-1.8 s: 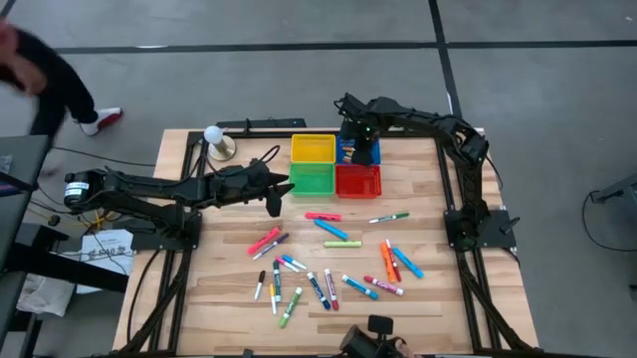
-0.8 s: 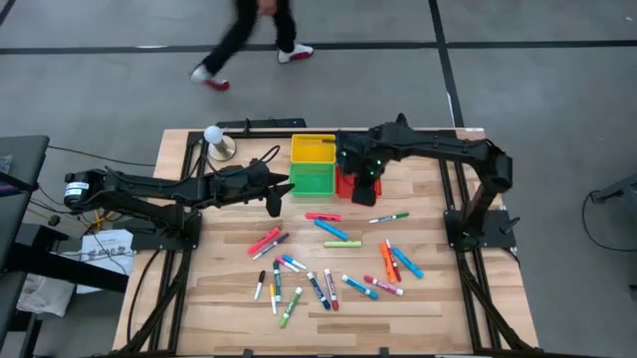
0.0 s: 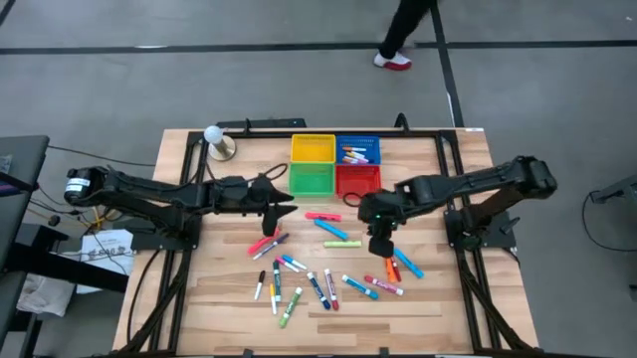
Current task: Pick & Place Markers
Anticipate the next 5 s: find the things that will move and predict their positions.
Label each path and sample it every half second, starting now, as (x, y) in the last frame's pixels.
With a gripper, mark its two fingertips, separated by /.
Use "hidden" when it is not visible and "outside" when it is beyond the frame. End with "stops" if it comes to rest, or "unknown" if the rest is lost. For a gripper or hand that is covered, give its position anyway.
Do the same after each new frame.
white marker with blue cap: (295, 263) (295, 263) (295, 263) (295, 263) (295, 263) (295, 263) (294, 261) (294, 259) (296, 253) (298, 249) (301, 244)
robot's left gripper: (296, 199)/(298, 208) (295, 220)/(296, 229) (291, 240)/(290, 248) (286, 259)/(285, 266) (293, 265)/(292, 273) (295, 257)/(293, 264) (294, 260)/(291, 267) (294, 255)/(293, 262) (296, 248)/(294, 255) (296, 245)/(296, 250) (298, 244)/(298, 247)
robot's right gripper: (368, 234)/(368, 230) (370, 221)/(370, 218) (373, 213)/(373, 209) (377, 209)/(378, 206) stops

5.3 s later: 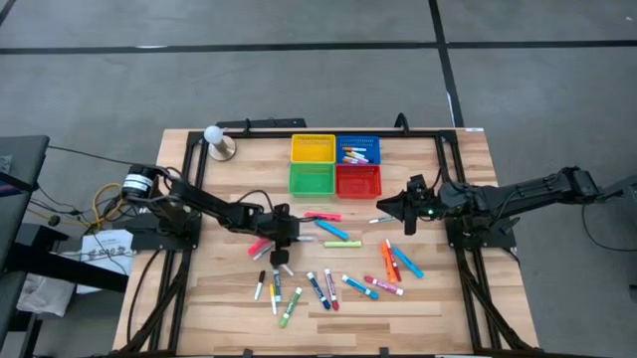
white marker with blue cap: (304, 239) (307, 228) (317, 195) (317, 186) (317, 176) (317, 167) stops
robot's left gripper: (299, 237)/(299, 240) (308, 224)/(307, 228) (317, 193)/(318, 197) (316, 173)/(317, 177) (316, 168)/(318, 171) (316, 168)/(318, 171) (317, 167)/(318, 171) (316, 167)/(317, 170) (316, 165)/(317, 168) (316, 165)/(317, 168) (313, 158)/(317, 167)
robot's right gripper: (376, 205)/(376, 203) (376, 204)/(376, 202) (363, 193)/(363, 190) (332, 182)/(335, 172) (318, 175)/(322, 162) (320, 165)/(325, 154) (313, 164)/(317, 153) (310, 164)/(313, 153) (311, 164)/(315, 154) (313, 160)/(313, 158) (313, 158)/(314, 157)

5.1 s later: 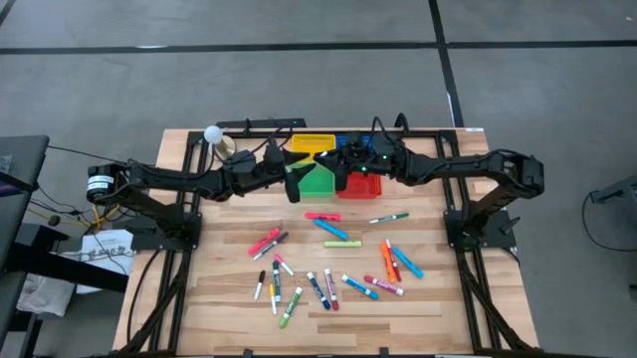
robot's left gripper: (311, 153)/(316, 163) (304, 145)/(311, 156) (290, 138)/(298, 146) (285, 142)/(293, 149) stops
robot's right gripper: (314, 156)/(315, 155) (327, 144)/(328, 143) (342, 136)/(343, 135) (358, 124)/(360, 122) (353, 137)/(354, 134) (353, 146)/(354, 144) (355, 153)/(355, 150) (352, 152)/(352, 150) (353, 154)/(353, 151) (353, 154)/(353, 150) (349, 150)/(349, 145)

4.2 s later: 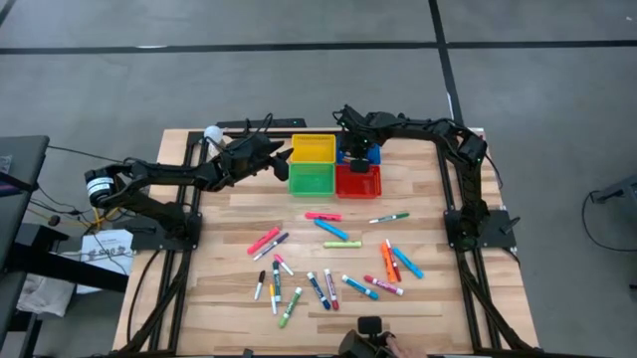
robot's left gripper: (286, 142)/(294, 149) (286, 142)/(294, 149) (286, 142)/(294, 149) (286, 143)/(294, 150) (293, 154)/(300, 162) (307, 187)/(310, 197) (310, 207)/(311, 218) (310, 222)/(309, 232) (298, 235)/(300, 244) (276, 248)/(281, 256) (277, 257)/(274, 269)
robot's right gripper: (353, 154)/(353, 151) (353, 154)/(353, 149) (347, 149)/(347, 144) (354, 158)/(354, 153) (353, 174)/(354, 168) (350, 179)/(351, 174) (364, 193)/(365, 188) (373, 201)/(375, 196) (376, 201)/(378, 196) (374, 194)/(376, 189) (373, 193)/(375, 189)

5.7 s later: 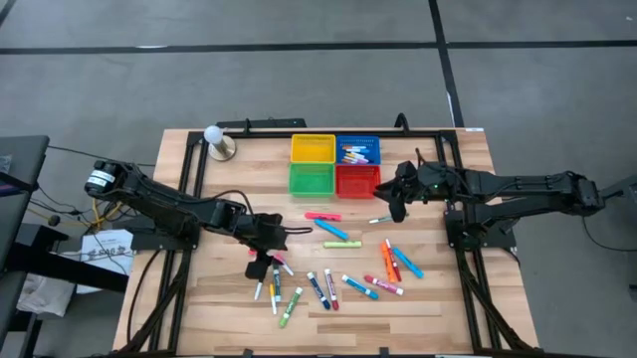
robot's right gripper: (372, 193)/(374, 188) (372, 198)/(372, 193) (387, 189)/(387, 184) (395, 185)/(395, 180) stops

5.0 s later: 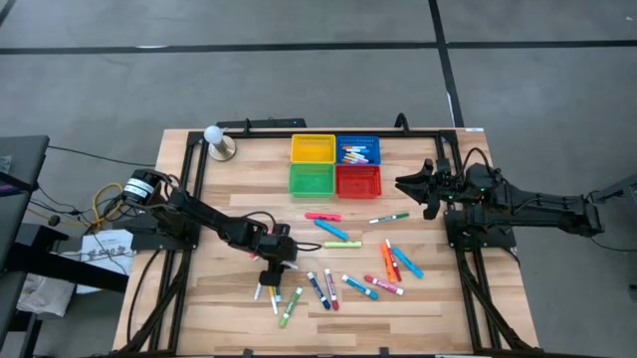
white marker with pink cap: (286, 263) (285, 263) (284, 259) (287, 239) (309, 205) (313, 195) (315, 189) (315, 189) (315, 186) stops
robot's left gripper: (291, 255)/(288, 268) (287, 259)/(285, 265) (286, 261)/(285, 264) (299, 236)/(299, 239) (317, 197)/(317, 201) (318, 185)/(319, 188) (318, 185)/(319, 188) (318, 185)/(318, 188) (318, 182)/(318, 185) stops
robot's right gripper: (394, 184)/(394, 180) (394, 184)/(394, 180) (394, 184)/(394, 180) (395, 183)/(395, 179) (396, 172)/(396, 168) (371, 178)/(371, 174) (345, 184)/(343, 175) (320, 183)/(319, 170) stops

